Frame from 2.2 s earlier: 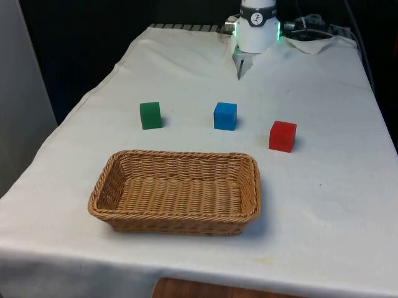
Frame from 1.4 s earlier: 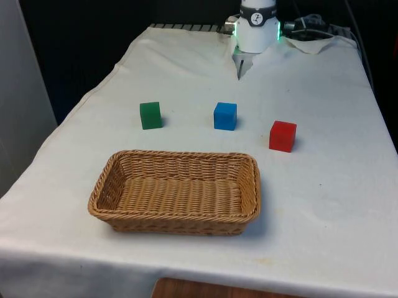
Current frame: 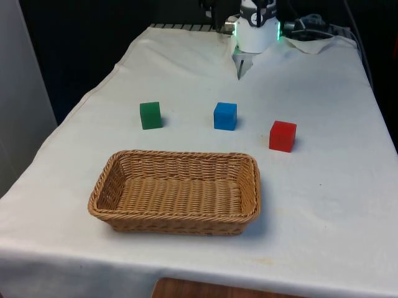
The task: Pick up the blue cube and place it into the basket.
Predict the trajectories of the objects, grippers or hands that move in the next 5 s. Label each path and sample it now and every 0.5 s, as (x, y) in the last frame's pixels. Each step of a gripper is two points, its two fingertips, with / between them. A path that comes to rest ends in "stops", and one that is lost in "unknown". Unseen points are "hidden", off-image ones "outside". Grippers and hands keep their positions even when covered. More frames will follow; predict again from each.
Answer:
black two-finger gripper: (213, 29)/(259, 27) (215, 52)/(257, 52) (213, 66)/(255, 66) (212, 80)/(253, 80) (211, 91)/(251, 92) (209, 96)/(248, 97) (206, 106)/(242, 108) (206, 111)/(239, 113) (206, 116)/(236, 118) (206, 120)/(233, 122) (207, 119)/(230, 121)

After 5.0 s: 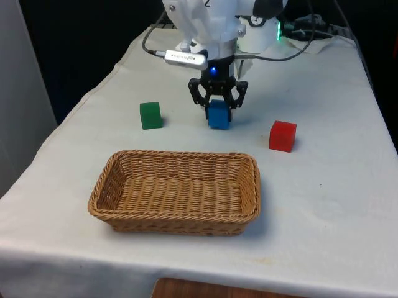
blue cube: (218, 114) (219, 94) (216, 88) (213, 81) (210, 74) (203, 83) (196, 96) (195, 114) (196, 133) (203, 158) (205, 176)
black two-finger gripper: (207, 119)/(230, 121) (207, 101)/(231, 102) (203, 94)/(228, 95) (200, 87)/(226, 89) (196, 81)/(224, 83) (188, 90)/(218, 92) (180, 103)/(211, 106) (179, 121)/(211, 124) (179, 140)/(212, 144) (186, 164)/(218, 169) (188, 180)/(221, 185)

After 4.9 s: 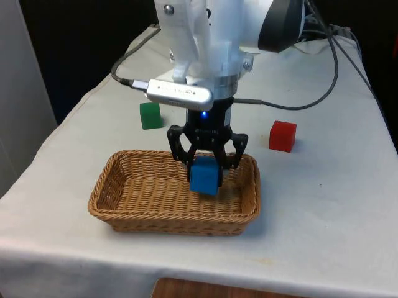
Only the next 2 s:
blue cube: (205, 176) (205, 179) (205, 182) stops
black two-finger gripper: (189, 181)/(220, 186) (185, 176)/(223, 182) (181, 171)/(227, 178) (177, 162)/(229, 170) (173, 137)/(227, 146)

